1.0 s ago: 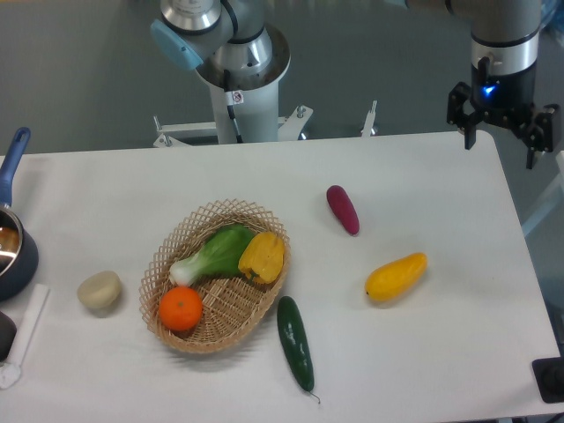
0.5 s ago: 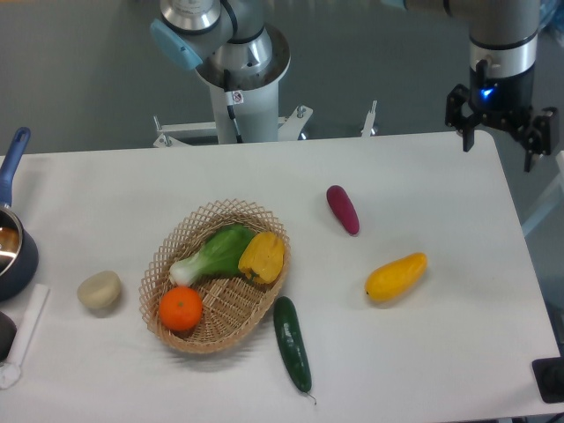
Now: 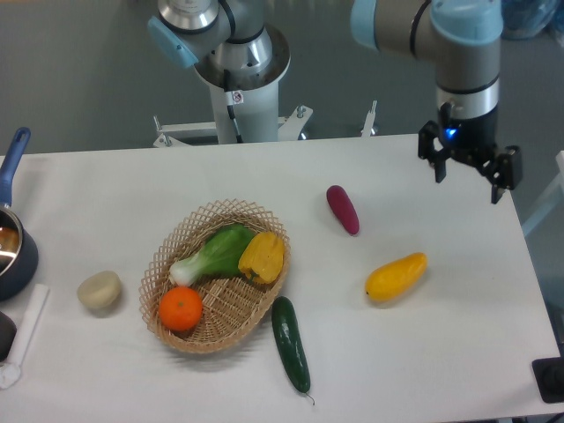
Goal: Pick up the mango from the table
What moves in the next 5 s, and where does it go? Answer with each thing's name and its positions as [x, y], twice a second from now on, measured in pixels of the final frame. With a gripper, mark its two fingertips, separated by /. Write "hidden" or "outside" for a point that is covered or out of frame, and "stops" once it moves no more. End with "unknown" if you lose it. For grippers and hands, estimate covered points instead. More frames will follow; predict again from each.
yellow mango: [396, 277] [396, 277] [396, 277] [396, 277] [396, 277] [396, 277] [394, 277] [395, 278] [402, 277] [408, 273] [414, 268]
gripper: [493, 200]/[442, 181] [458, 228]/[410, 208] [438, 263]/[392, 243] [443, 278]/[402, 252] [427, 277]/[388, 250] [420, 281]/[383, 254] [419, 284]/[382, 256] [408, 279]/[392, 267] [417, 287]/[401, 278] [409, 279]/[388, 273] [424, 267]/[402, 262]

